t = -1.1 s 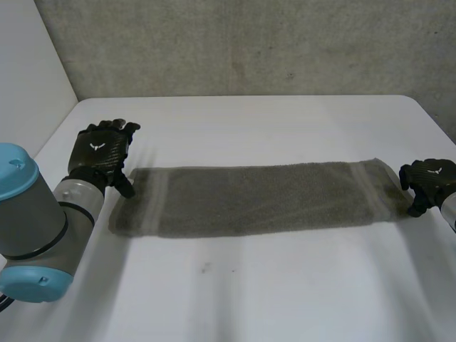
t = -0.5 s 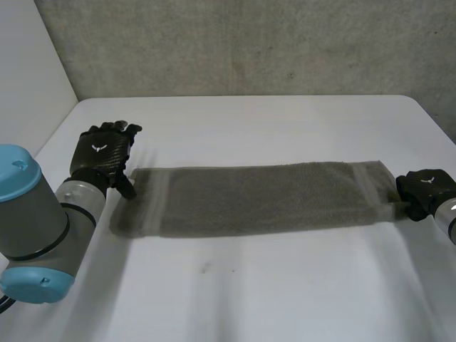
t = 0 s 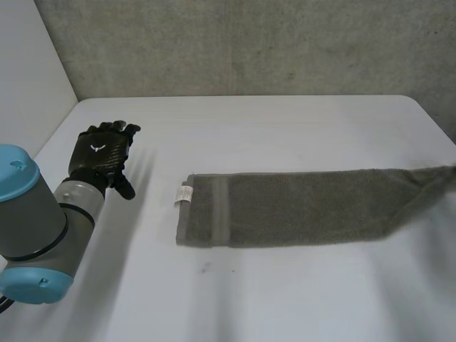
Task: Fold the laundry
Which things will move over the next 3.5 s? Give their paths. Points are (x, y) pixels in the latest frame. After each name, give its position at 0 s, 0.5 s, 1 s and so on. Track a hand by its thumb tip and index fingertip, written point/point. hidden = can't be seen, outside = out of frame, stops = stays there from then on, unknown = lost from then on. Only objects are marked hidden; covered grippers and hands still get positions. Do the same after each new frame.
gray towel: (308, 207) (254, 206) (254, 206) (245, 208) (236, 211) (228, 214) stops
left robot hand: (131, 197)/(139, 128) (130, 193)/(138, 123) (208, 197)/(232, 123) (206, 193)/(226, 119) (204, 190)/(220, 116) (202, 198)/(212, 127) (188, 225)/(194, 161) (144, 145)/(155, 61)
right robot hand: outside (191, 222)/(173, 204) (306, 224)/(285, 163) (288, 213)/(269, 151) (271, 203)/(253, 139) (255, 203)/(240, 141) (269, 210)/(257, 154) (349, 99)/(347, 17)

